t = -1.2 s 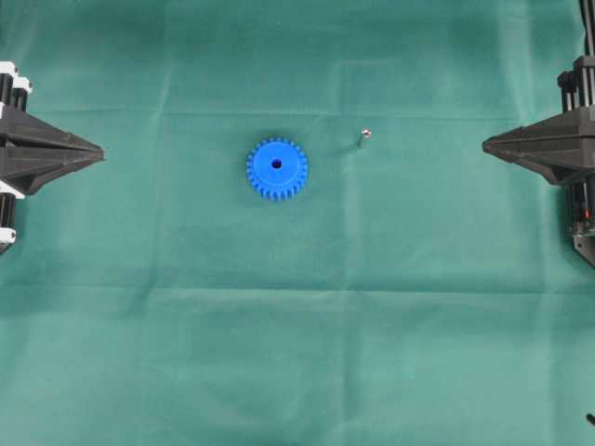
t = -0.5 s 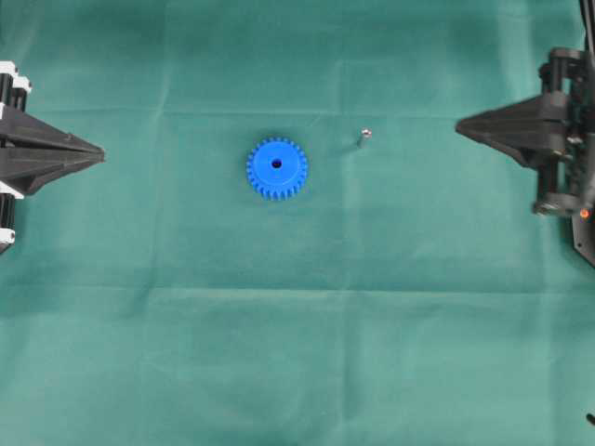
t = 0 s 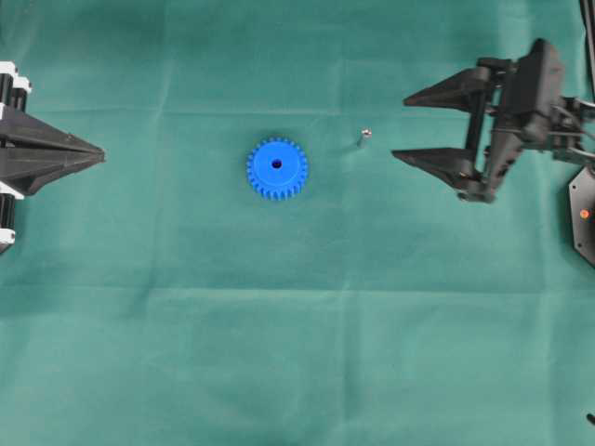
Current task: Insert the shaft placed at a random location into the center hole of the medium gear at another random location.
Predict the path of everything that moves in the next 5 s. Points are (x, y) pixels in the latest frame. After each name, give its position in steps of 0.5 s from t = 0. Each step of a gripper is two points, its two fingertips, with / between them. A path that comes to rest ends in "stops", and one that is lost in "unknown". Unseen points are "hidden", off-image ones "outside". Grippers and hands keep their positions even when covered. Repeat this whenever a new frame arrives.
small metal shaft: (364, 138) (364, 138) (364, 138) (363, 138) (362, 136) (360, 131) (356, 125) (340, 126) (305, 138) (271, 149) (270, 153)
robot's right gripper: (389, 154)/(400, 96) (358, 153)/(371, 103) (353, 154)/(367, 107) (358, 133)/(360, 126) (358, 133)/(360, 126) (357, 117)/(359, 109) (358, 114)/(360, 107) (324, 123)/(326, 115) (273, 140)/(274, 132) (264, 144)/(265, 136) (263, 151)/(265, 143)

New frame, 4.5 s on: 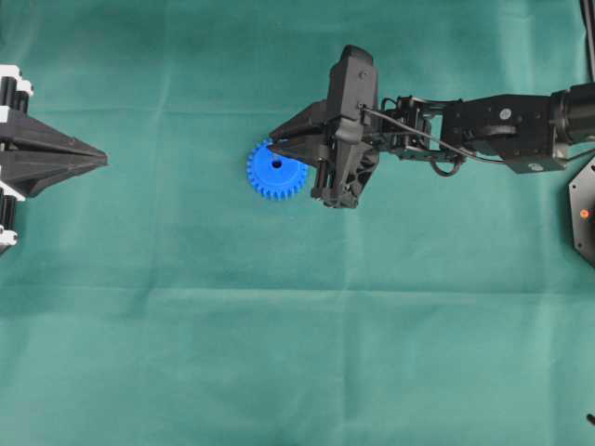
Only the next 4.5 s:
small metal shaft: (271, 149) (270, 153) (270, 156) (270, 151) (271, 156) (272, 160) (274, 163) stops
robot's right gripper: (264, 143)/(265, 136) (264, 150)/(265, 143) (262, 151)/(263, 144) (261, 146)/(262, 138) (263, 151)/(265, 143) (264, 155)/(266, 147) (265, 159)/(266, 152) (265, 161)/(267, 154) (265, 162)/(267, 153) (261, 182)/(270, 132)

